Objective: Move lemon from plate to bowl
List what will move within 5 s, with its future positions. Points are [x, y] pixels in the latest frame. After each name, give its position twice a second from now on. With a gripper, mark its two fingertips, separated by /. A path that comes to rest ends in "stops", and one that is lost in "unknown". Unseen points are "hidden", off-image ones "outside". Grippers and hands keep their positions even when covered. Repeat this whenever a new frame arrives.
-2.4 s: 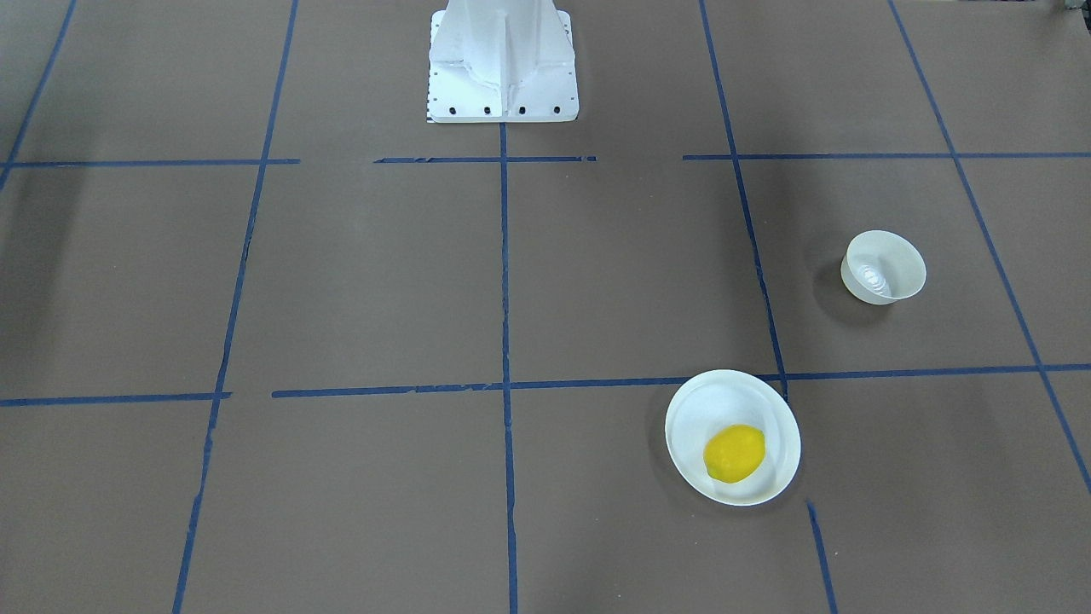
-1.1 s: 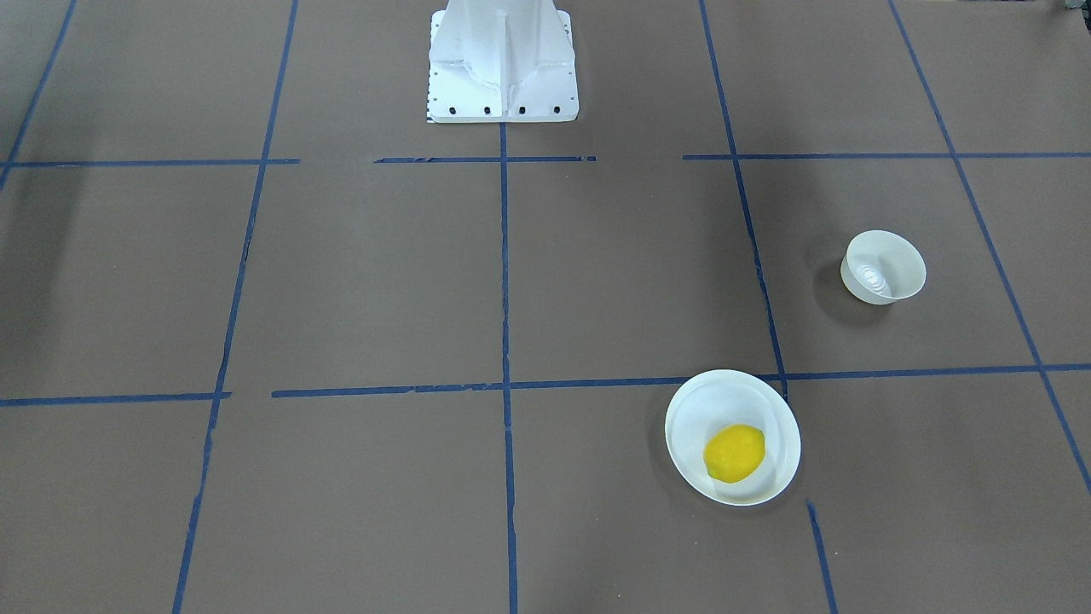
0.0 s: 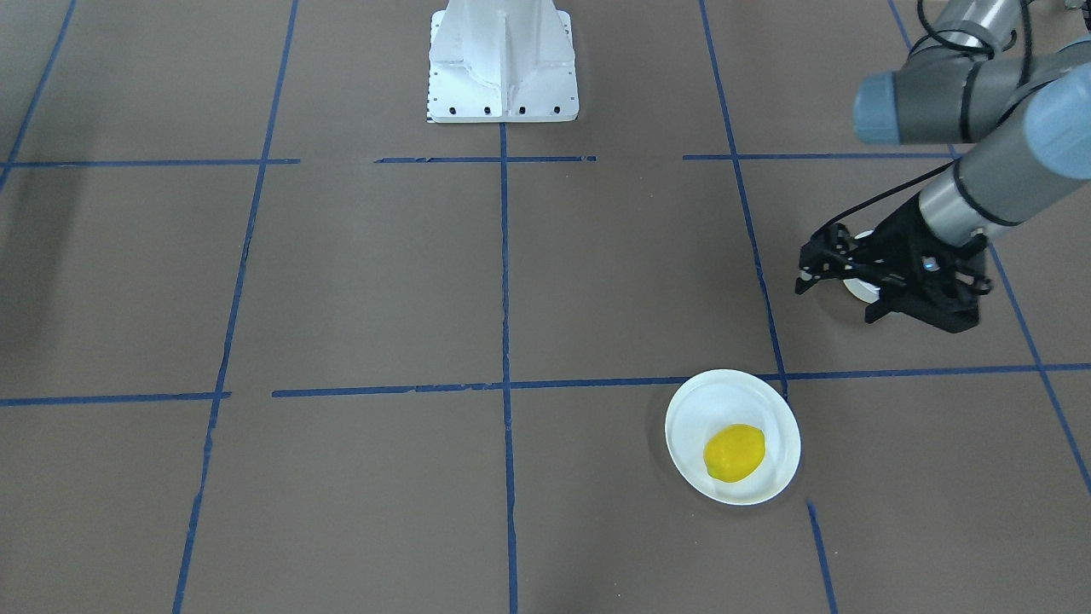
yellow lemon: [735, 454] [735, 454] [735, 454] [734, 454] [732, 454] [730, 454] [727, 453] [742, 431] [808, 352] [865, 285] [905, 239]
robot's left gripper: [871, 315]/[807, 288] [807, 403]/[749, 359] [786, 487]/[727, 439] [776, 487]/[719, 440] [760, 472]/[705, 427] [751, 468]/[699, 425] [747, 468]/[700, 428] [743, 468]/[706, 436] [792, 407]/[752, 380] [895, 280]/[853, 262] [916, 245]/[874, 236]

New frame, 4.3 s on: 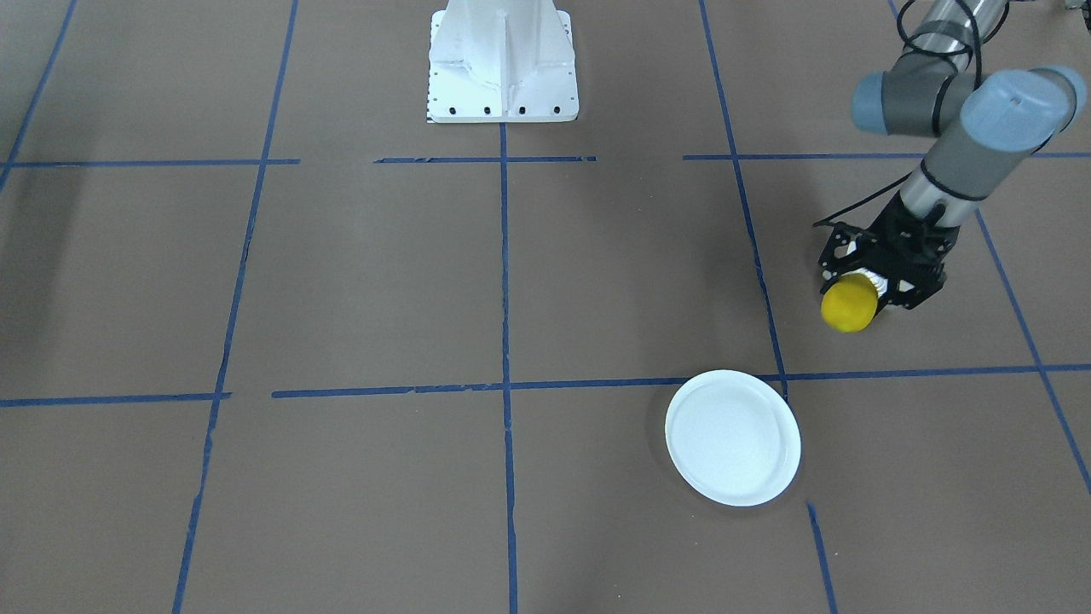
yellow lemon: [849, 304] [891, 255] [901, 243] [896, 249] [890, 256] stops
robot's left gripper: [859, 325]/[817, 303] [917, 249]/[875, 237] [907, 252]/[866, 243] [906, 260]/[865, 252] [918, 260]/[860, 247] [951, 238]/[891, 222] outside outside outside outside outside

